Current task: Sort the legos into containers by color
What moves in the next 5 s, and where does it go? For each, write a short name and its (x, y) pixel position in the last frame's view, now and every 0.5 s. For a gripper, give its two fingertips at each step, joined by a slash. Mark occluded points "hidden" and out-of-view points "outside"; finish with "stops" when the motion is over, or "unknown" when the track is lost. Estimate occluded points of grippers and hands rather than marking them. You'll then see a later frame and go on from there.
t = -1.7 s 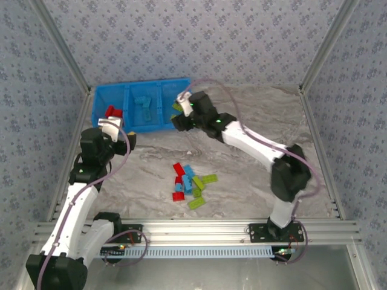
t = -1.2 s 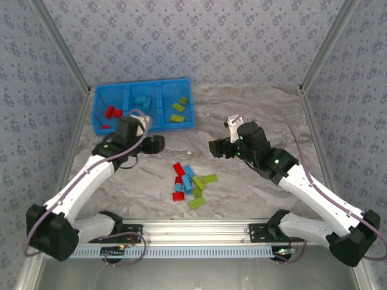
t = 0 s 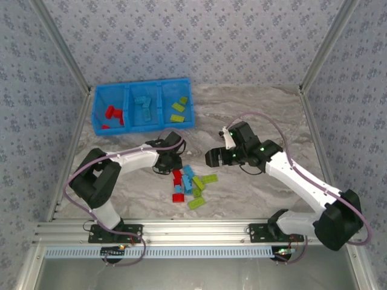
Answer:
long red brick: (176, 172) (148, 141) (110, 113) (110, 115) hidden (112, 119) stops
long green brick: (209, 179) (209, 179) (209, 179) (209, 179) (209, 179) (210, 180) (211, 183) (216, 171) (214, 142) hidden (174, 119)
robot's left gripper: (171, 168)/(177, 166) (136, 122)/(143, 120) (96, 103)/(102, 101) (97, 106)/(106, 102) (133, 115)/(143, 117) (158, 151)/(165, 175) (159, 159)/(163, 183) (160, 159)/(163, 184) (145, 139)/(160, 157) (130, 129)/(151, 140) (127, 130)/(149, 140)
robot's right gripper: (208, 159)/(225, 157) (209, 160)/(226, 158) (215, 158)/(232, 157) (215, 158)/(232, 158) (211, 165)/(229, 167) (206, 171)/(224, 182) (211, 176)/(220, 185) (228, 177)/(232, 183) (213, 133)/(219, 134) (178, 101)/(184, 98) (180, 99)/(189, 93)

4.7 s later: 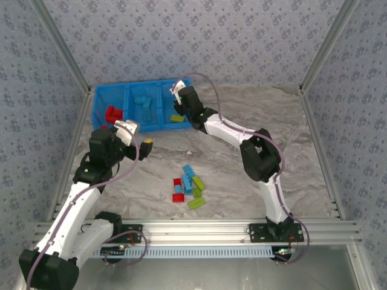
long blue brick: (187, 182) (187, 182) (187, 182) (187, 182) (185, 183) (181, 176) (164, 139) (148, 101) hidden (151, 107) (151, 107)
long green brick: (198, 182) (198, 182) (198, 182) (198, 182) (198, 182) (198, 182) (198, 182) (198, 182) (198, 182) (198, 182) (196, 165)
robot's left gripper: (128, 129)/(149, 139) (126, 130)/(148, 140) (129, 130)/(150, 131) (177, 176)/(192, 175) (181, 181)/(191, 180) (181, 178)/(184, 178) (143, 116)/(147, 115) (140, 97)/(149, 95) (153, 115)/(163, 116) (161, 159)/(167, 180) (163, 162)/(167, 185)
robot's right gripper: (179, 99)/(185, 95) (182, 99)/(192, 92) (206, 129)/(223, 119) (218, 155)/(237, 149) (222, 155)/(240, 151) (215, 161)/(233, 157) (215, 156)/(232, 154) (218, 153)/(236, 152) (207, 165)/(224, 165) (194, 185)/(204, 182) (199, 177)/(203, 176)

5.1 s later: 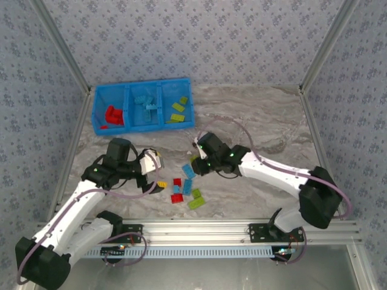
long green brick: (196, 162) (178, 119) hidden (172, 116) stops
small red brick: (177, 182) (177, 182) (177, 182) (177, 182) (177, 182) (173, 178) (154, 156) (134, 134) (119, 118) (119, 121) (120, 124)
robot's left gripper: (161, 160)/(167, 183) (149, 147)/(161, 168) (142, 140)/(159, 157) (131, 137)/(149, 141) (166, 167)/(180, 165) (171, 181)/(182, 179) (169, 179)/(174, 178) (118, 127)/(123, 124) (104, 115)/(111, 111) (111, 123)/(121, 117) (166, 178)/(177, 180)
robot's right gripper: (195, 167)/(199, 165) (176, 117)/(180, 115) (171, 107)/(179, 103) (180, 122)/(192, 114) (201, 154)/(220, 142) (204, 158)/(223, 147) (200, 168)/(217, 157) (203, 170)/(219, 159) (213, 169)/(231, 158) (217, 161)/(236, 153) (217, 153)/(236, 148)

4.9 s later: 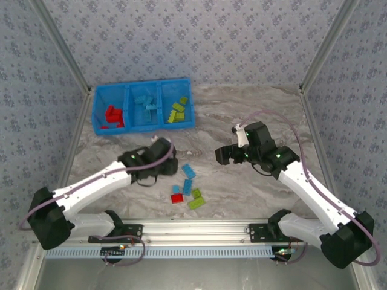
rounded red brick: (177, 198) hidden hidden hidden hidden hidden hidden hidden (114, 103) stops
long blue brick: (189, 172) (189, 172) (189, 172) hidden hidden hidden hidden (189, 172) hidden (189, 172) (179, 154)
robot's left gripper: (162, 163)/(173, 164) (168, 194)/(179, 202) (175, 196)/(184, 206) (178, 198)/(182, 203) (175, 172)/(180, 175) (111, 109)/(117, 107) (103, 104)/(111, 100) (116, 106)/(125, 102) (155, 149)/(165, 161) (157, 169)/(162, 192) (157, 174)/(160, 198)
robot's right gripper: (218, 153)/(238, 148) (216, 153)/(235, 149) (217, 153)/(236, 149) (217, 153)/(236, 149) (212, 158)/(229, 153) (213, 156)/(229, 151) (215, 155)/(231, 150) (210, 156)/(227, 153) (191, 174)/(208, 169) (181, 172)/(193, 166) (188, 170)/(193, 167)

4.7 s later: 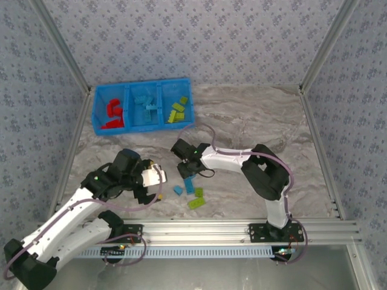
long blue brick: (189, 172) (173, 142) (157, 113) (153, 111) (152, 115) (151, 119) (151, 119) (151, 119) (151, 119) hidden hidden
robot's left gripper: (156, 170)/(161, 194) (159, 176)/(161, 201) (128, 140)/(149, 155) (111, 139)/(135, 144) (110, 139)/(134, 144) (141, 150)/(159, 153) (171, 185)/(182, 193) (174, 188)/(179, 192) (156, 143)/(161, 144) (132, 115)/(140, 115) (134, 105)/(143, 106)
robot's right gripper: (185, 172)/(194, 167) (188, 164)/(193, 162) (161, 115)/(166, 112) (143, 107)/(150, 103) (155, 120)/(162, 113) (195, 131)/(208, 118) (208, 175)/(223, 162) (209, 176)/(225, 164) (208, 167)/(224, 156) (211, 161)/(229, 153) (210, 160)/(229, 153)

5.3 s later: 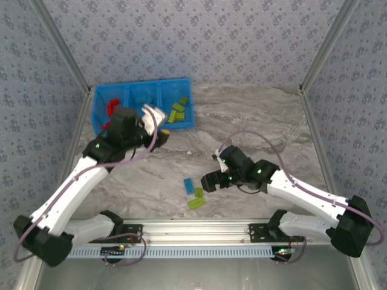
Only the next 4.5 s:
small green brick: (198, 192) hidden hidden (187, 122) hidden (181, 111) stops
long blue brick: (189, 186) (189, 186) (189, 185) (189, 185) (189, 185) (189, 185) (189, 185) (189, 185) (184, 176) (171, 152)
robot's left gripper: (158, 124)/(167, 131) (165, 165)/(166, 189) (165, 165)/(166, 189) (160, 157)/(166, 180) (142, 132)/(160, 146) (143, 134)/(161, 148) (171, 152)/(186, 163) (177, 184)/(194, 181) (184, 183)/(192, 182) (175, 160)/(180, 159)
robot's right gripper: (204, 182)/(223, 175) (193, 200)/(210, 193) (195, 193)/(204, 190) (197, 159)/(203, 157) (179, 108)/(186, 104) (184, 111)/(194, 105) (211, 144)/(231, 135) (229, 153)/(250, 152) (224, 161)/(244, 160) (216, 166)/(231, 164)

